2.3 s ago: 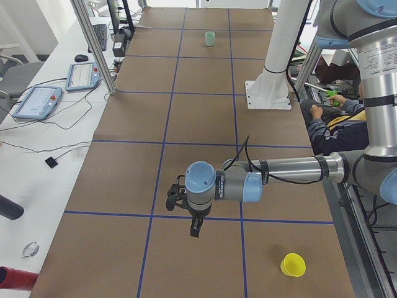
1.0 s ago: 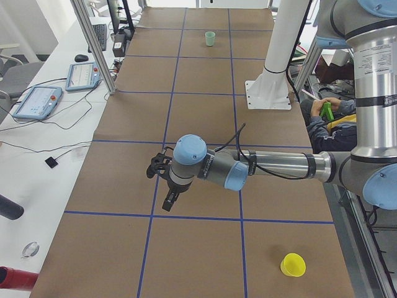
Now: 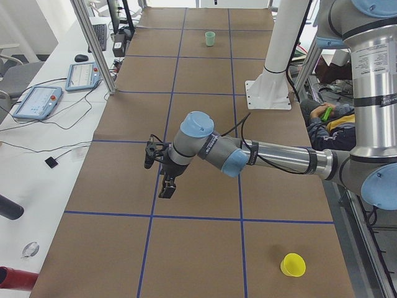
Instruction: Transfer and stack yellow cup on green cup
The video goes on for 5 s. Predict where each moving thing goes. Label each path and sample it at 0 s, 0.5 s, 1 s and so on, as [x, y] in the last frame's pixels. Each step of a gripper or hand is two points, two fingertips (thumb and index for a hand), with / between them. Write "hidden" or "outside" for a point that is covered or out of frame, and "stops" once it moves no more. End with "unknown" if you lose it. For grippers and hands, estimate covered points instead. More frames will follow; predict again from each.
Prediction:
hand on the left: [324, 109]/[328, 106] [324, 108]/[327, 105] [324, 108]/[327, 105] [323, 107]/[326, 104] [320, 106]/[323, 102] [319, 107]/[321, 102] [318, 109]/[320, 104] [316, 109]/[318, 105] [315, 109]/[316, 106] outside outside
robot's left gripper: [161, 196]/[163, 175] [168, 219]/[159, 200] [207, 255]/[187, 240] [238, 273]/[211, 265] [252, 251]/[227, 255] [277, 253]/[256, 267] [290, 246]/[275, 264] [291, 240]/[278, 259] [292, 241]/[279, 260] [290, 244]/[276, 263] [287, 250]/[273, 267]

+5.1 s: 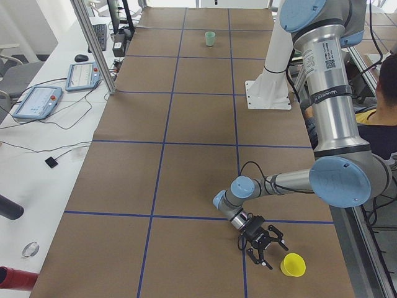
yellow cup: [293, 265] [293, 265] [293, 265] [293, 265] [293, 265] [293, 266] [298, 271] [298, 281] [297, 292] [257, 291] [217, 291]
hand on the right: outside outside outside outside outside outside outside outside [329, 106]/[324, 110] [326, 98]/[322, 103] [323, 91]/[320, 96]
robot's left gripper: [287, 251]/[273, 268] [289, 251]/[276, 268] [292, 250]/[280, 269] [295, 251]/[285, 271] [299, 257]/[290, 278] [300, 260]/[292, 278] [305, 265]/[297, 281] [317, 279]/[306, 294] [310, 297]/outside outside outside
robot's right gripper: [216, 6]/[216, 1] [216, 6]/[215, 1] [216, 6]/[215, 1] [215, 6]/[215, 1] [215, 6]/[214, 0] [214, 5]/[213, 0] [214, 5]/[213, 0] [214, 5]/[213, 0] [213, 5]/[212, 0] [211, 4]/outside [208, 3]/outside

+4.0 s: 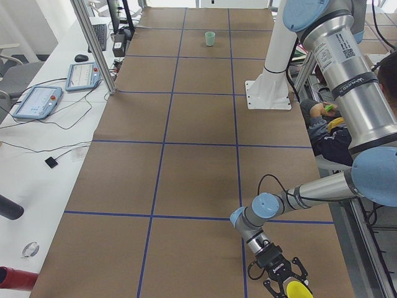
yellow cup: [298, 292] [259, 291] [219, 291] [177, 265] [134, 216] [116, 159] [121, 113] [143, 80] [163, 69] [182, 58] [200, 48]
hand on the right: [329, 106]/[324, 110] [326, 99]/[322, 103] [323, 91]/[320, 96] [322, 92]/[319, 96] [323, 101]/[319, 103] [326, 102]/[322, 105] [327, 103]/[320, 106] [326, 105]/[316, 107] stops
robot's left gripper: [311, 297]/outside outside outside [178, 280]/[163, 268] [136, 230]/[128, 216] [109, 170]/[108, 157] [114, 116]/[117, 106] [146, 74]/[153, 69] [187, 55]/[196, 50] [199, 47]/[209, 44] [195, 48]/[205, 45]
robot's right gripper: [213, 5]/[212, 0] [211, 4]/outside [208, 3]/outside [207, 3]/outside [203, 3]/outside [202, 3]/outside [201, 3]/outside [198, 1]/outside [192, 0]/outside [185, 2]/outside [184, 12]/[180, 12]

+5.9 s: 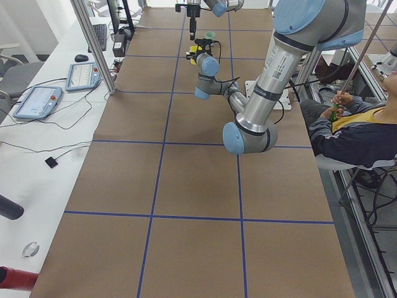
yellow cup: [196, 55] [195, 57] [195, 58] [195, 59] [195, 59] [194, 59] [194, 59] [194, 60] [189, 56] [183, 50] [180, 42]
hand on the left: [333, 111]/[334, 108] [336, 104]/[332, 98] [337, 101]/[330, 94] [334, 106]/[330, 101] [332, 111]/[329, 108] [329, 112]/[325, 109] [325, 112]/[320, 109] [321, 112]/[316, 109] stops
hand on the right: [339, 92]/[333, 99] [339, 90]/[333, 94] [341, 88]/[336, 90] [348, 87]/[342, 87] [355, 86]/[349, 83] [356, 82]/[350, 79] [356, 78]/[350, 75] [357, 73]/[350, 71] [356, 66]/[350, 64] [357, 64]/[350, 63] [360, 64]/[353, 63]
robot's left gripper: [190, 53]/[201, 53] [189, 55]/[200, 55] [189, 56]/[199, 56] [189, 56]/[199, 56] [189, 56]/[199, 56] [189, 57]/[199, 57] [189, 58]/[199, 58] [188, 59]/[201, 59] [187, 60]/[201, 60] [181, 66]/[195, 65] [161, 92]/[174, 90]
robot's right gripper: [192, 41]/[193, 40] [193, 48]/[195, 47] [194, 53]/[195, 51] [193, 55]/[194, 53] [194, 56]/[193, 54] [194, 57]/[193, 55] [193, 58]/[192, 57] [190, 56]/[190, 56] [187, 53]/[187, 52] [176, 39]/[176, 39] [174, 33]/[174, 32]

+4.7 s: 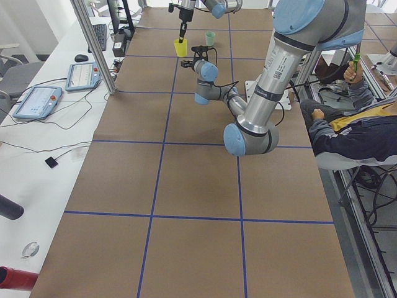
yellow cup: [181, 48] [179, 40] [177, 32] [180, 23] [186, 14] [192, 12] [197, 14] [202, 16] [204, 20] [206, 23] [208, 27]
hand on the right: [357, 64]/[350, 63] [362, 64]/[355, 63] [366, 64]/[360, 64] outside outside outside outside outside outside outside [354, 70]/[346, 74]
robot's left gripper: [175, 73]/[189, 72] [155, 103]/[169, 101] [149, 132]/[163, 126] [159, 160]/[171, 147] [168, 184]/[178, 169] [182, 207]/[191, 188] [194, 214]/[200, 192] [193, 211]/[199, 189] stops
robot's right gripper: [175, 36]/[175, 36] [174, 31]/[174, 30] [176, 26]/[176, 26] [179, 21]/[179, 21] [185, 11]/[184, 11] [192, 6]/[192, 6] [196, 6]/[196, 6] [200, 13]/[200, 12] [207, 20]/[207, 19] [207, 22]/[207, 22] [207, 25]/[207, 25]

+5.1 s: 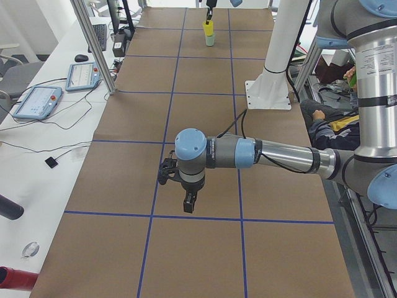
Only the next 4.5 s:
yellow cup: [208, 28] [209, 29] [210, 29] [210, 30] [209, 32] [209, 33] [209, 34] stops
hand on the left: [323, 113]/[316, 110] [323, 113]/[316, 110] [323, 112]/[316, 110] outside outside outside outside outside [342, 99]/[342, 92] [351, 100]/[350, 92]
hand on the right: [354, 70]/[346, 74] [345, 75]/[338, 80] [337, 81]/[331, 85] [332, 88]/[326, 91] [330, 96]/[323, 98] [328, 101]/[321, 103] [326, 101]/[320, 103] [327, 100]/[320, 102] stops
robot's right gripper: [207, 26]/[207, 26] [208, 26]/[208, 26] [209, 26]/[209, 26] [209, 28]/[209, 27] [209, 28]/[209, 28] [208, 30]/[208, 30] [207, 31]/[207, 31] [208, 33]/[207, 30] [205, 31]/[203, 26] [202, 19]/[200, 14]

